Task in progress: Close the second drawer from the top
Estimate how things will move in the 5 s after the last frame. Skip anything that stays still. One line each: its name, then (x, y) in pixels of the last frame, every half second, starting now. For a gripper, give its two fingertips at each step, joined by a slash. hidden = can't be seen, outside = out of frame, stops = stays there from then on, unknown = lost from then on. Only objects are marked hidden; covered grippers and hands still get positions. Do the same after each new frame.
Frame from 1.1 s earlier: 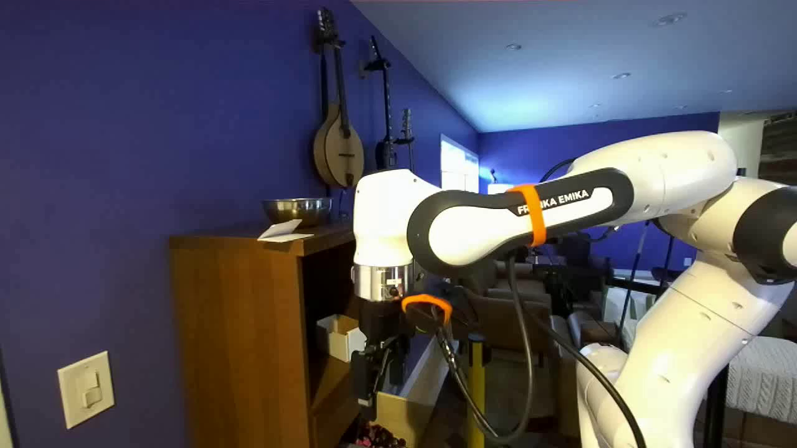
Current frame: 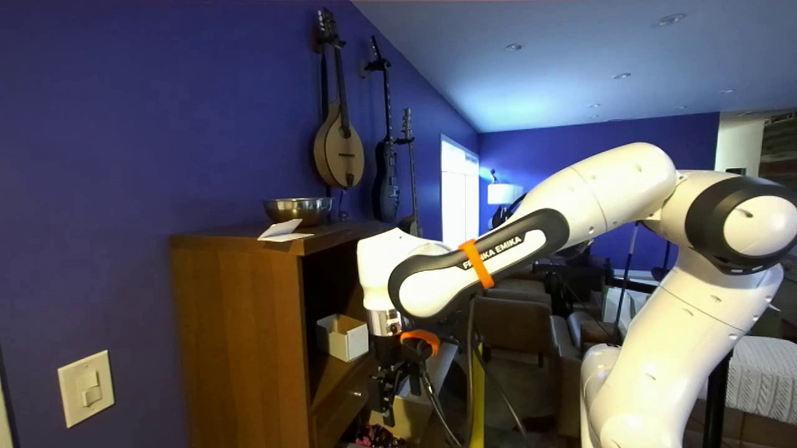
gripper: (415, 392)/(389, 420) (465, 402)/(449, 428) (464, 406)/(449, 432) (459, 413)/(441, 430) (443, 414)/(429, 435) (458, 425)/outside (452, 432)/outside (437, 436)/outside (401, 432)/(381, 445) (384, 420)/(365, 432) (424, 431)/outside

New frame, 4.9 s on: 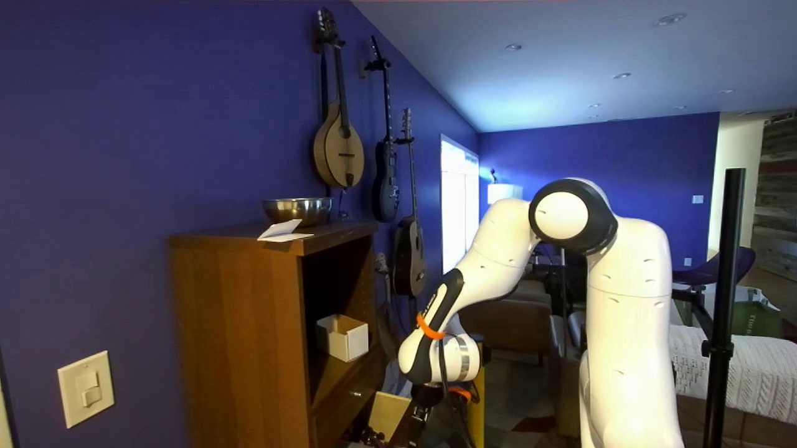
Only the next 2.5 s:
wooden drawer: (370, 432) (370, 432) (367, 432) (361, 432) (354, 432) (351, 432)
gripper: (421, 428)/outside (424, 440)/outside (409, 442)/outside (380, 438)/outside (367, 443)/outside (419, 439)/outside

